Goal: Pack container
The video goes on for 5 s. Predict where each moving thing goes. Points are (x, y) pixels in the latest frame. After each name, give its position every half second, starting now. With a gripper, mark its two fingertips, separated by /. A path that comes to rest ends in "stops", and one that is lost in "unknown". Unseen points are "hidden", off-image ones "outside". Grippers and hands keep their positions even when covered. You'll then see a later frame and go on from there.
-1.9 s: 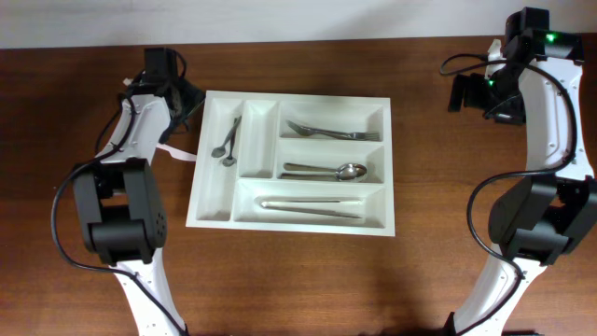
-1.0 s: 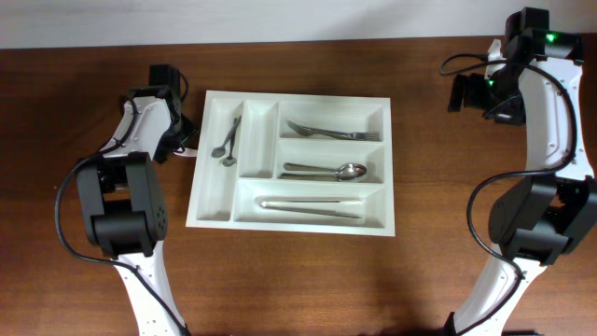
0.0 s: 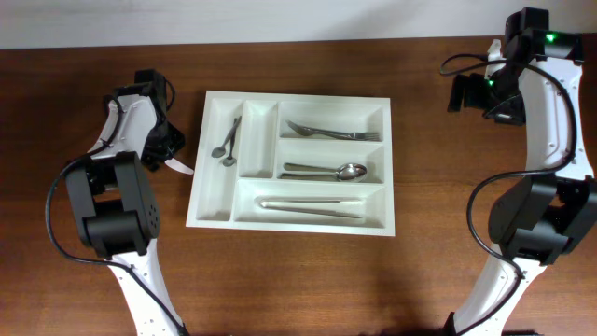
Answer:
pale pink plastic knife: (165, 160) (158, 166) (154, 168) (153, 167) (153, 167) (153, 167) (151, 162) (154, 135) (193, 109) (244, 119) (248, 130)
robot's left gripper: (155, 173)/(171, 159) (163, 172)/(167, 168) (158, 177)/(165, 171) (145, 169)/(157, 158) (145, 163)/(147, 161) (144, 161)/(147, 158) (144, 152)/(147, 150) (141, 134)/(144, 132) (189, 94)/(193, 92) (258, 96)/(262, 97) (253, 115)/(257, 116)

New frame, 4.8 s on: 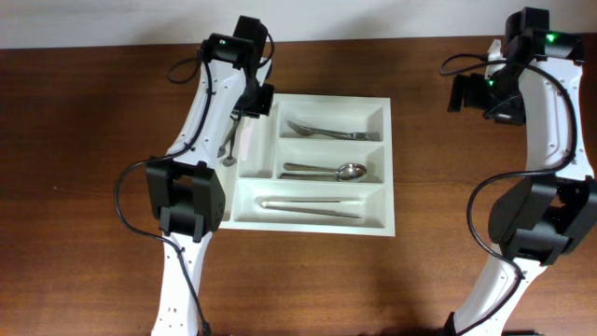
pale pink plastic knife: (248, 129) (249, 132) (259, 142) stops
robot's left gripper: (254, 113)/(257, 113) (251, 117)/(255, 118) (248, 119)/(259, 120) (227, 114)/(245, 114) (124, 129)/(165, 112) (125, 129)/(165, 111) (122, 124)/(161, 102) (37, 72)/(88, 32) (65, 137)/(113, 103) (99, 195)/(150, 174) (111, 208)/(159, 192)

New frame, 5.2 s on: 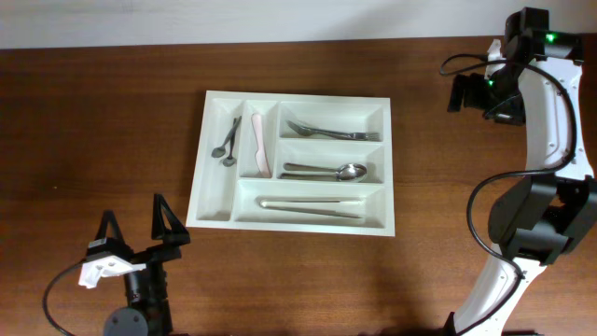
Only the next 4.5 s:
robot's left gripper: (109, 211)/(157, 194) (139, 217)/(184, 205) (144, 220)/(189, 209) stops
robot's right gripper: (450, 109)/(494, 119) (450, 109)/(494, 119) (450, 109)/(494, 119) (450, 109)/(494, 119) (451, 100)/(499, 109) (430, 151)/(485, 148) (426, 203)/(478, 200) (421, 212)/(470, 210) (414, 216)/(462, 211) (411, 217)/(459, 211)

